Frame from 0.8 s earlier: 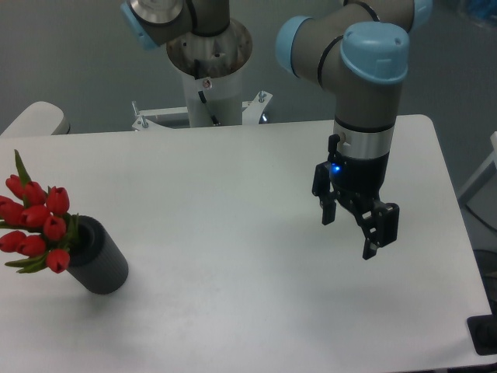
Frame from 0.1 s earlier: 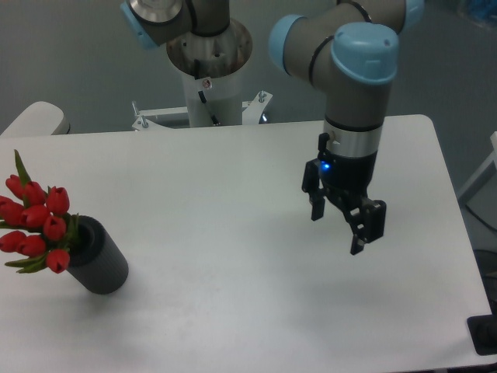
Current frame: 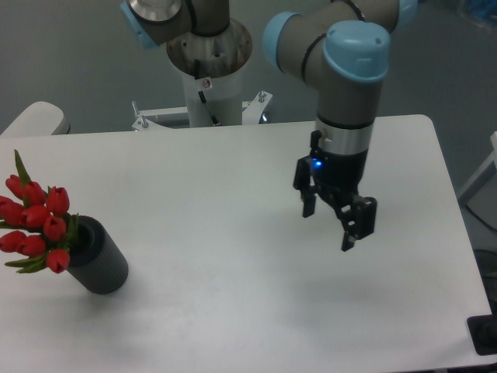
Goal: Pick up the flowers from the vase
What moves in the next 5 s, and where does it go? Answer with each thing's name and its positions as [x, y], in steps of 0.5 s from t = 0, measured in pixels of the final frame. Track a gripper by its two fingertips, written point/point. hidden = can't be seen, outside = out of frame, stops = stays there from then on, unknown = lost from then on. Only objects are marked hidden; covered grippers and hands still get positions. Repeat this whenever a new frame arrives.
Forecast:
red tulip bouquet: [37, 224] [37, 224] [37, 224] [37, 224] [37, 224] [37, 224] [36, 225] [36, 226] [31, 226] [30, 224] [30, 213]
gripper: [349, 246]/[312, 215] [292, 242]/[252, 213] [207, 237]/[164, 209] [156, 233]/[117, 204] [117, 233]/[82, 201] [96, 238]/[63, 203] [81, 245]/[50, 208] [71, 251]/[41, 212] [63, 248]/[44, 223] [58, 244]/[47, 228] [54, 239]/[42, 223]

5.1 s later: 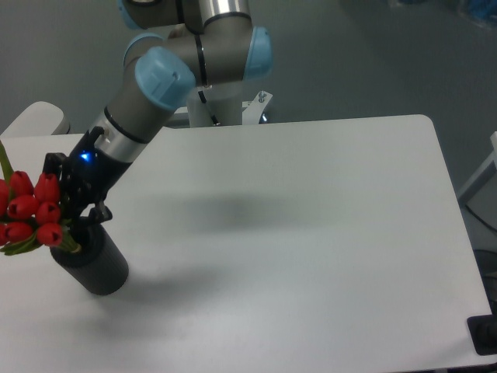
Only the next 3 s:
red tulip bouquet: [30, 209] [28, 185] [33, 158] [90, 161] [201, 213] [255, 241] [289, 258]
gripper: [53, 235]/[41, 219] [42, 216]/[28, 199] [41, 192]/[25, 176] [96, 189]/[76, 172] [211, 252]/[190, 238] [288, 277]/[267, 265] [306, 284]/[286, 274]

